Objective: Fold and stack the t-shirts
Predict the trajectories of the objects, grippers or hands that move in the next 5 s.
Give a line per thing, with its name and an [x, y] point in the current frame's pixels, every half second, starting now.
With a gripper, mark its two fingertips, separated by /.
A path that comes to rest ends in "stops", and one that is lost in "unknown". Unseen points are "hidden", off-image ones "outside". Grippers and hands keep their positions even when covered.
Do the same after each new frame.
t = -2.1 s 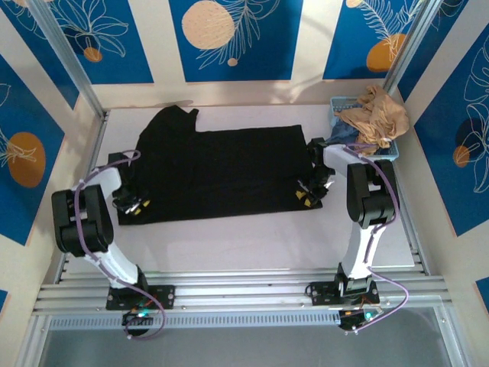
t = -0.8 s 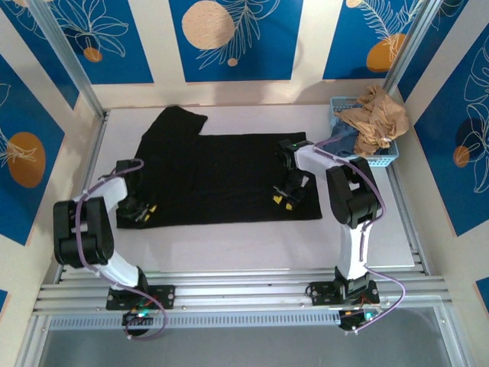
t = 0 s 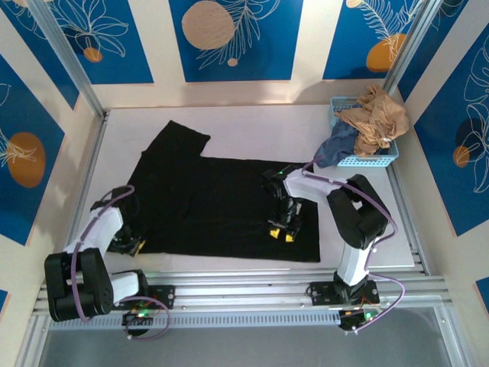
black t-shirt with floral print: [213, 201] [213, 201] [213, 201] [213, 201] [213, 201] [213, 202] [213, 202] [214, 204] [215, 207] [215, 210] [215, 220]
robot's left gripper: [135, 252]/[138, 248] [144, 155]/[153, 148] [159, 124]/[168, 117] [166, 125]/[175, 117] [173, 132]/[175, 130] [168, 136]/[168, 136] [169, 133]/[169, 133] [167, 127]/[167, 127] [156, 136]/[156, 136] [139, 155]/[139, 155] [121, 179]/[121, 179]
robot's right gripper: [279, 236]/[288, 239] [282, 173]/[294, 181] [281, 153]/[293, 161] [285, 156]/[297, 165] [290, 155]/[302, 164] [300, 158]/[314, 164] [307, 162]/[314, 165] [310, 162]/[310, 162] [310, 162]/[311, 162] [311, 172]/[312, 173] [317, 193]/[318, 193]

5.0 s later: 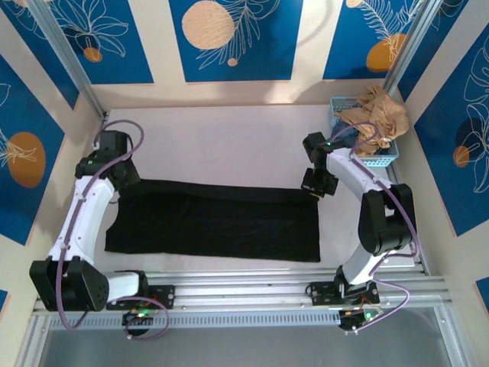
black t-shirt with floral print: [215, 220] [213, 222] [213, 224] [213, 225] [213, 225] [213, 226] [213, 226] [213, 226] [217, 221] [227, 208] [237, 196]
robot's left gripper: [121, 179]/[121, 179] [114, 204]/[114, 204] [116, 219]/[116, 219] [107, 219]/[107, 219] [110, 225]/[110, 225] [120, 231]/[120, 231] [124, 232]/[124, 232] [110, 231]/[124, 218] [144, 235]/[151, 227] [157, 216]/[162, 209] [192, 150]/[199, 144]
robot's right gripper: [317, 193]/[318, 194] [317, 206]/[318, 206] [319, 220]/[319, 220] [320, 216]/[320, 216] [316, 221]/[327, 225] [308, 205]/[323, 210] [306, 204]/[321, 209] [304, 202]/[319, 207] [292, 198]/[303, 203] [292, 200]/[303, 204] [289, 210]/[300, 216]

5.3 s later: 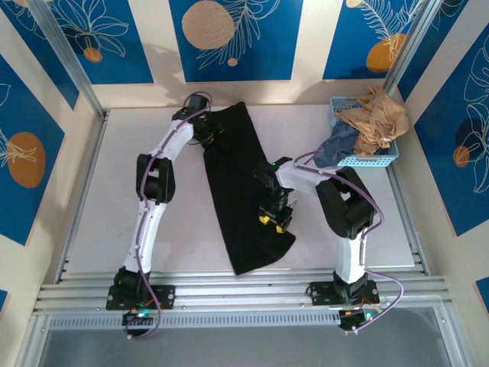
black t-shirt with floral print: [243, 189] [243, 185] [242, 181] [242, 181] [242, 181] [242, 182] [241, 182] [241, 182] [242, 181] [242, 182] [242, 178]
robot's left gripper: [215, 139]/[222, 133] [226, 125]/[236, 115] [203, 136]/[214, 128] [197, 257]/[210, 251] [207, 260]/[212, 258] [208, 259]/[209, 258] [203, 258]/[214, 252] [204, 258]/[212, 253] [211, 248]/[221, 243] [217, 246]/[217, 246] [212, 239]/[212, 239]
robot's right gripper: [268, 223]/[280, 229] [259, 219]/[270, 228] [277, 217]/[290, 227] [280, 237]/[292, 244] [274, 241]/[286, 247] [273, 245]/[284, 249] [275, 247]/[282, 250] [267, 252]/[276, 257] [270, 255]/[281, 261] [274, 257]/[274, 257] [276, 244]/[276, 245]

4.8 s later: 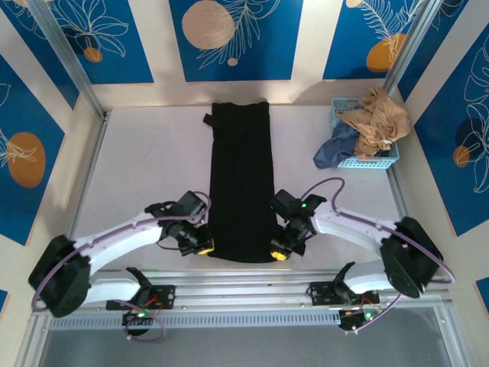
black t-shirt with floral print: [242, 183] [242, 165] [241, 158] [241, 154] [241, 153] [241, 153] [244, 192] [247, 199] stops
robot's left gripper: [210, 250]/[210, 250] [213, 196]/[213, 196] [213, 153]/[213, 153] [197, 180]/[209, 168] [210, 204]/[217, 192] [217, 194]/[217, 194] [207, 238]/[209, 237] [199, 173]/[205, 167] [207, 156]/[210, 153] [205, 154]/[212, 150] [209, 159]/[210, 158]
robot's right gripper: [277, 256]/[277, 256] [272, 199]/[272, 200] [262, 150]/[266, 154] [271, 161]/[284, 171] [266, 196]/[277, 206] [269, 194]/[269, 195] [274, 242]/[275, 242] [276, 224]/[285, 230] [278, 219]/[288, 225] [276, 214]/[286, 220] [276, 214]/[285, 220]

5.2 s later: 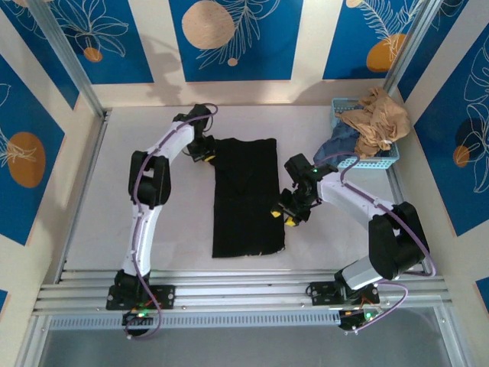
black t-shirt with floral print: [247, 199] [248, 199] [248, 199] [248, 199] [248, 199] [248, 199] [248, 199] [245, 190] [241, 175] [244, 161] [244, 161]
robot's left gripper: [211, 158]/[212, 158] [224, 140]/[224, 140] [231, 153]/[232, 153] [217, 142]/[236, 134] [200, 213]/[214, 208] [209, 250]/[223, 243] [225, 248]/[225, 248] [221, 231]/[221, 231] [216, 167]/[216, 167] [221, 142]/[231, 129] [213, 190]/[224, 175]
robot's right gripper: [277, 215]/[286, 221] [278, 215]/[287, 221] [280, 218]/[289, 225] [280, 218]/[289, 224] [283, 230]/[293, 236] [278, 246]/[288, 252] [279, 249]/[279, 250] [278, 234]/[278, 234] [273, 164]/[274, 164] [272, 132]/[281, 145] [276, 146]/[287, 159]

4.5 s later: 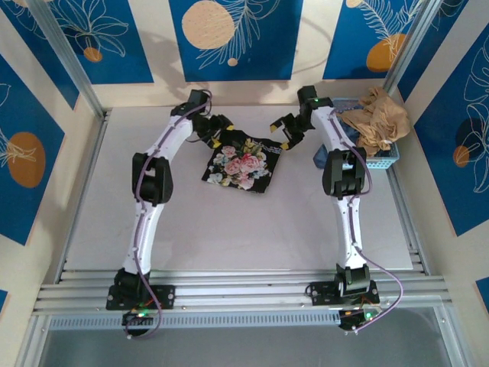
black t-shirt with floral print: [244, 161] [244, 161] [243, 160] [229, 156] [186, 149] [151, 140] [149, 131] stops
robot's left gripper: [221, 142]/[231, 129] [214, 192]/[225, 176] [240, 194]/[245, 179] [241, 178]/[241, 178] [180, 171]/[180, 170] [149, 154]/[149, 154] [158, 158]/[159, 137] [137, 139]/[155, 119] [123, 206]/[151, 199] [135, 180]/[161, 176] [141, 177]/[167, 176]
robot's right gripper: [272, 132]/[281, 145] [275, 148]/[286, 160] [278, 185]/[288, 198] [280, 188]/[290, 201] [282, 188]/[292, 201] [279, 190]/[289, 203] [275, 188]/[290, 205] [297, 162]/[320, 178] [318, 197]/[345, 201] [321, 179]/[346, 184] [313, 169]/[338, 170]

